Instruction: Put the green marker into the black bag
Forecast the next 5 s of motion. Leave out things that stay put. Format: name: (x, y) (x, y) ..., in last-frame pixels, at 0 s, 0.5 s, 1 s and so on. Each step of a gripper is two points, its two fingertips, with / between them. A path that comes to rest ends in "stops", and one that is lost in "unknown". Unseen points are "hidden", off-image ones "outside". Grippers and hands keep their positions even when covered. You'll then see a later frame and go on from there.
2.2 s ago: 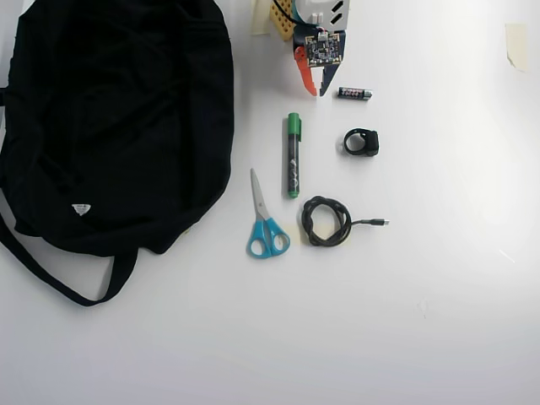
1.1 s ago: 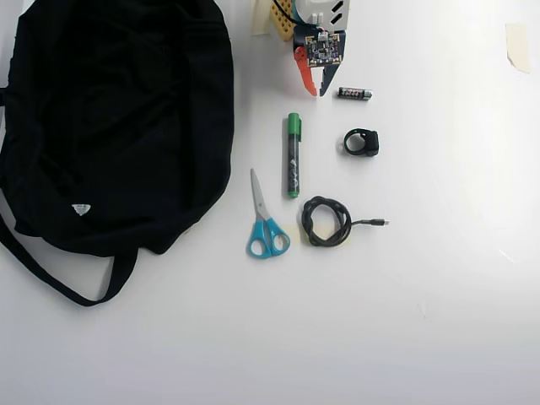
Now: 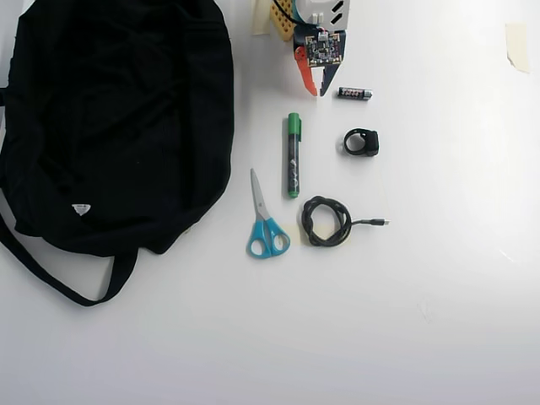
gripper: (324, 99)/(324, 99) (330, 111)/(330, 111) (339, 122)/(338, 122) (340, 133)/(340, 133) (342, 148)/(342, 148) (339, 171)/(339, 171) (344, 196)/(344, 196) (341, 204)/(341, 204) (338, 205)/(338, 205) (335, 204)/(335, 204) (333, 184)/(333, 184)

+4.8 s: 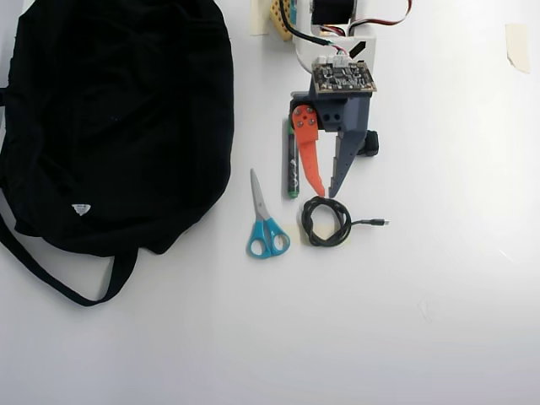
gripper: (335, 194)/(335, 194) (330, 168)/(330, 168) (326, 144)/(326, 144) (325, 137)/(325, 137) (325, 137)/(325, 137) (325, 134)/(325, 134) (322, 130)/(322, 130) (314, 127)/(314, 127) (313, 131)/(313, 131) (313, 138)/(313, 138) (313, 143)/(313, 144)

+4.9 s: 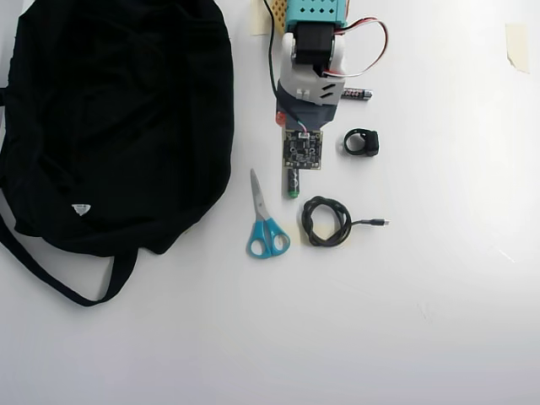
gripper: (313, 143)/(313, 144) (315, 146)/(314, 146) (316, 149)/(307, 155) (317, 149)/(301, 160) (318, 150)/(300, 162) (318, 152)/(300, 164) (318, 156)/(297, 169) (317, 158)/(296, 171) (319, 160)/(298, 174) stops

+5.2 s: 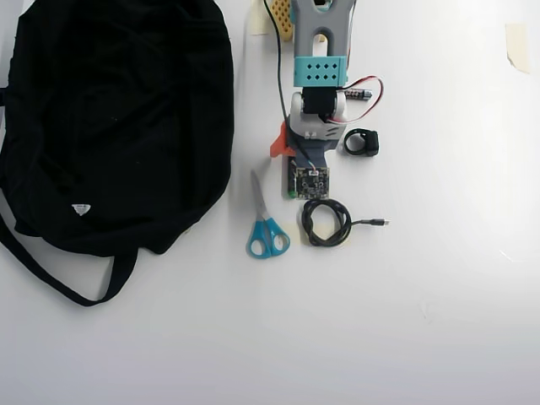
gripper: (320, 164)/(299, 177) (320, 168)/(300, 181) (320, 168)/(300, 181) (320, 168)/(303, 180) (320, 168)/(306, 178) (320, 168)/(306, 178) (320, 168)/(311, 174) (320, 168)/(315, 172) stops

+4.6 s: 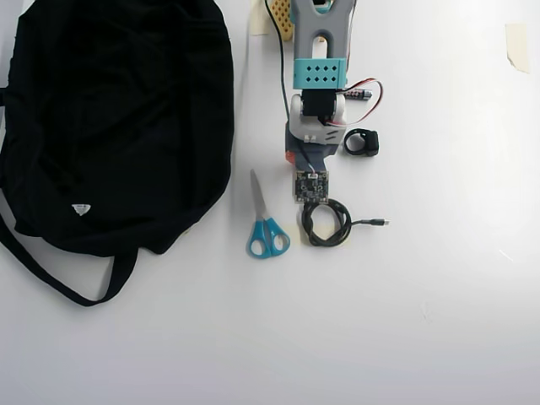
green marker: hidden hidden hidden hidden hidden hidden hidden hidden (246, 105) (203, 97) (161, 90)
gripper: (320, 168)/(316, 171) (320, 165)/(315, 168) (320, 160)/(315, 163) (320, 161)/(315, 164) (320, 158)/(315, 161) (319, 155)/(314, 158) (318, 149)/(313, 152) (301, 139)/(296, 141) (261, 130)/(255, 131) (213, 118)/(207, 117) (126, 117)/(120, 114)

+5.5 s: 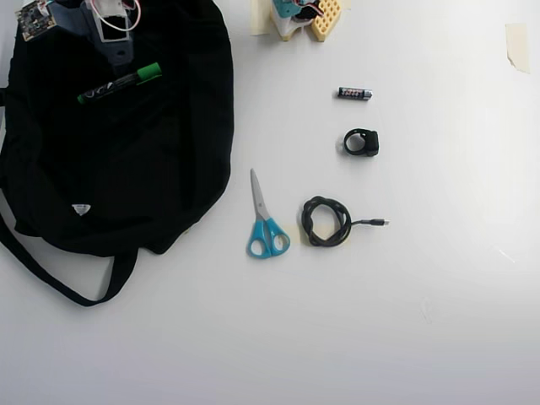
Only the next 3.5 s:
gripper: (139, 113)/(124, 106) (336, 140)/(336, 140) (340, 109)/(340, 109) (334, 95)/(334, 95) (326, 99)/(326, 99) (317, 100)/(317, 100) stops

